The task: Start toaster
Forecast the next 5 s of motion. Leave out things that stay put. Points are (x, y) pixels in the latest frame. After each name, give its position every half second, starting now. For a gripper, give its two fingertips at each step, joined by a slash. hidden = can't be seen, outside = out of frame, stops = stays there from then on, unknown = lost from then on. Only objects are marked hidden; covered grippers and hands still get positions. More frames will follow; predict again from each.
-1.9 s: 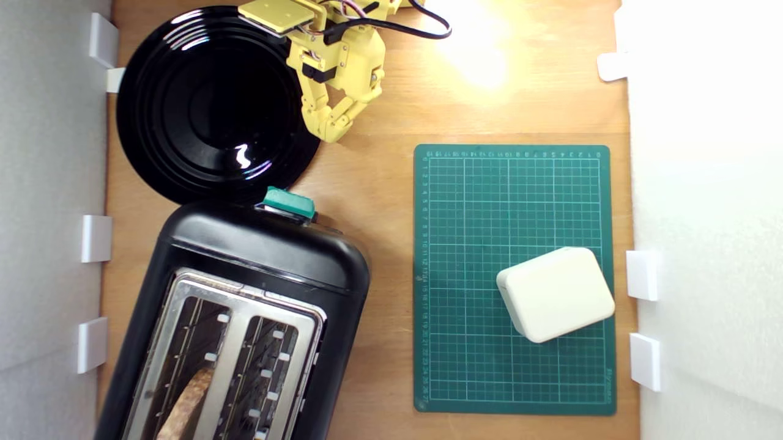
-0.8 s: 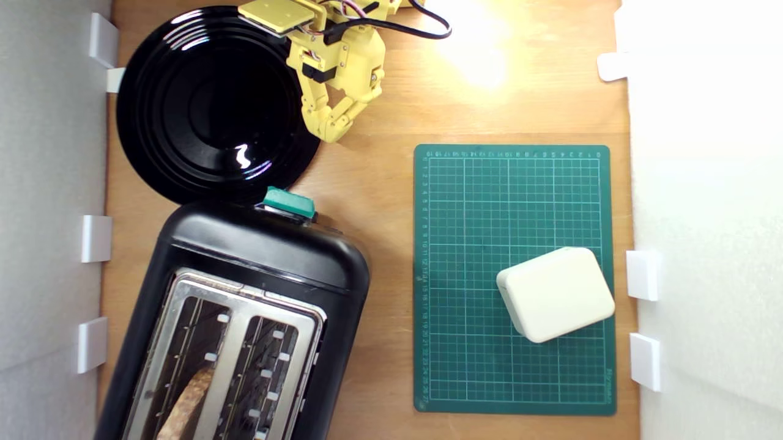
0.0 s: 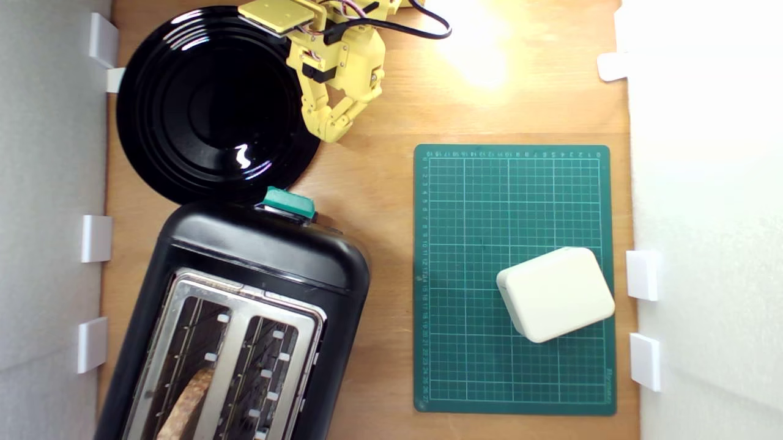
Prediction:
yellow gripper: (322, 138)/(329, 141) (322, 138)/(329, 141) (317, 133)/(324, 137) (306, 130)/(315, 134) (285, 161)/(296, 165) (276, 183)/(287, 187) (281, 199)/(292, 202) (284, 210)/(295, 213) (289, 213)/(299, 216) stops

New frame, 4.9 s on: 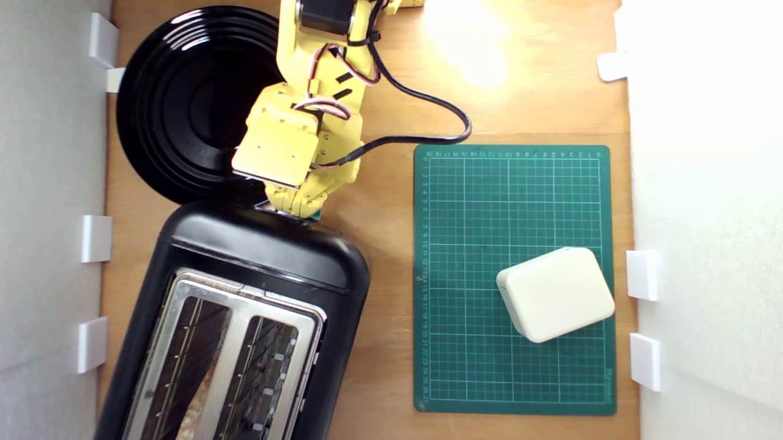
yellow gripper: (291, 213)/(301, 216) (292, 211)/(302, 215) (292, 214)/(302, 218) (292, 215)/(302, 219) (292, 215)/(302, 219) (292, 215)/(302, 219) (292, 215)/(302, 219) (293, 193)/(303, 197) (293, 180)/(303, 184) (292, 192)/(302, 196) (296, 162)/(307, 166)

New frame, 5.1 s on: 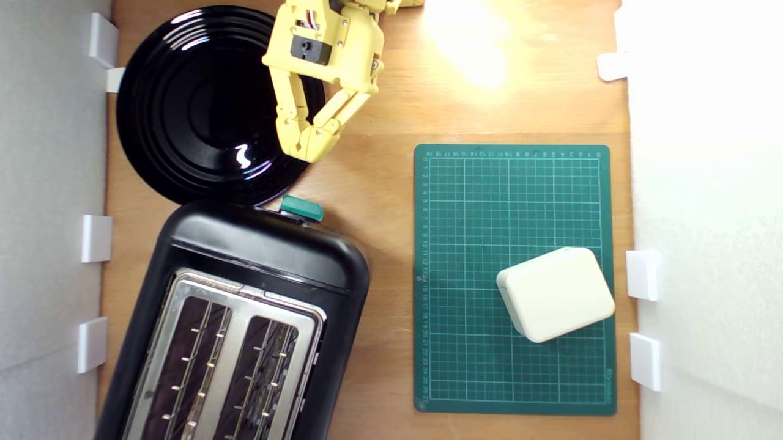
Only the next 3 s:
yellow gripper: (297, 156)/(308, 160) (301, 148)/(308, 152) (295, 139)/(302, 143) stops

